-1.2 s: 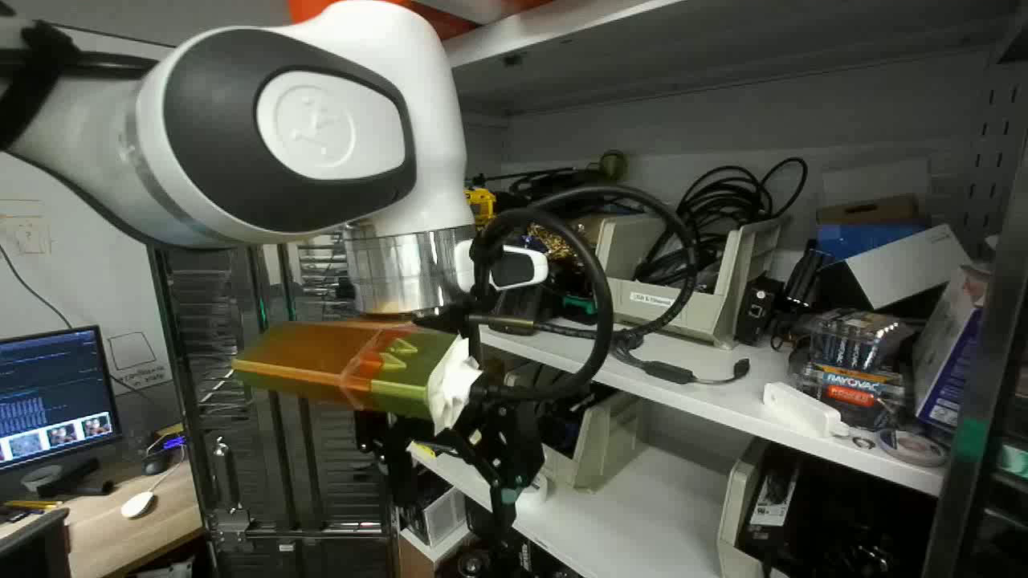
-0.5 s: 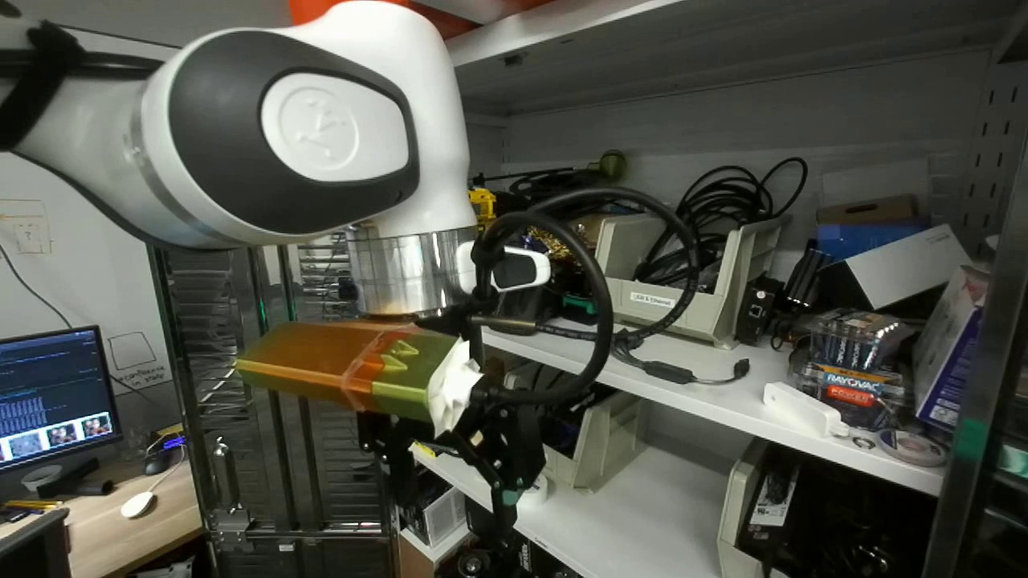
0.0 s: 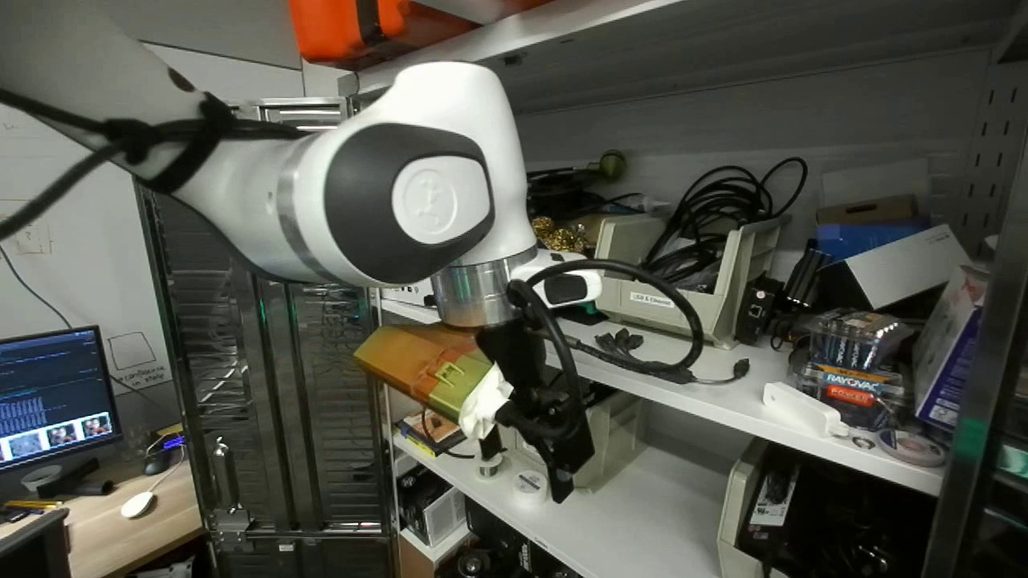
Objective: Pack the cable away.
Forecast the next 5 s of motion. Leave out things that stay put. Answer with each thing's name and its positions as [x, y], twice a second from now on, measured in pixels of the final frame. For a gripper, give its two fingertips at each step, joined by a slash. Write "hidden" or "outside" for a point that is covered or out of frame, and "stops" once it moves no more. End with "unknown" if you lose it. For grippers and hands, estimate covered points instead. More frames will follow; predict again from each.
black cable: [665, 360] [665, 360] [665, 360] [665, 360] [663, 360] [648, 364] [630, 358] [631, 312] [632, 265] [632, 225] [640, 232]
gripper: [559, 492]/[492, 455] [624, 420]/[576, 384] [667, 379]/[628, 348] [673, 385]/[640, 357] [672, 383]/[651, 369] [677, 384]/[660, 377] [658, 358]/[637, 353] [649, 277]/[629, 270] [691, 240]/[674, 228] [694, 217]/[682, 203] [674, 227]/[649, 205]

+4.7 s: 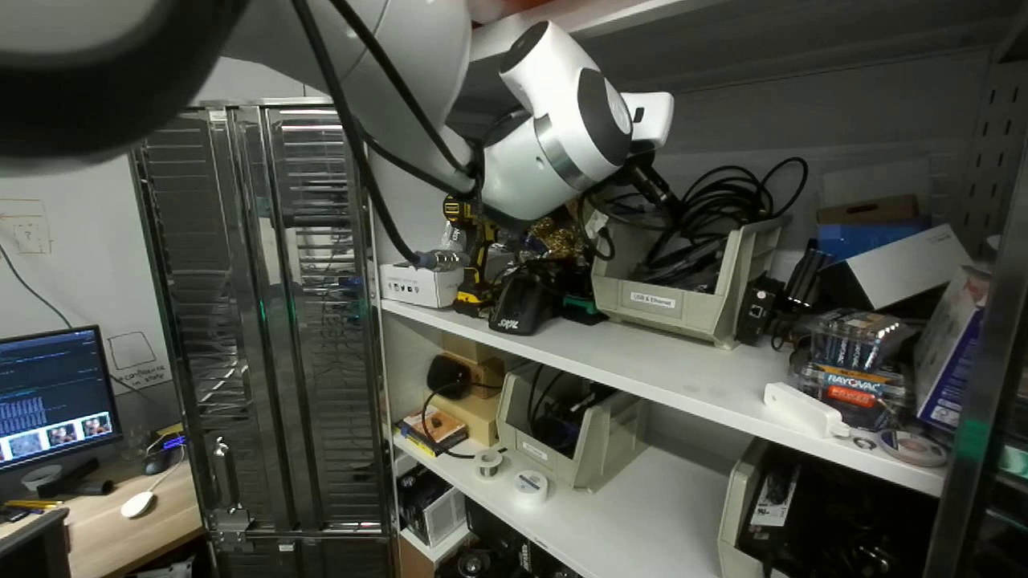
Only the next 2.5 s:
black cable: [630, 218] [648, 243] [665, 255] stops
gripper: [678, 214]/[664, 199] [684, 231]/[650, 204] [685, 227]/[646, 202] [694, 234]/[647, 212] [695, 267]/[638, 248] [598, 290]/[536, 269]

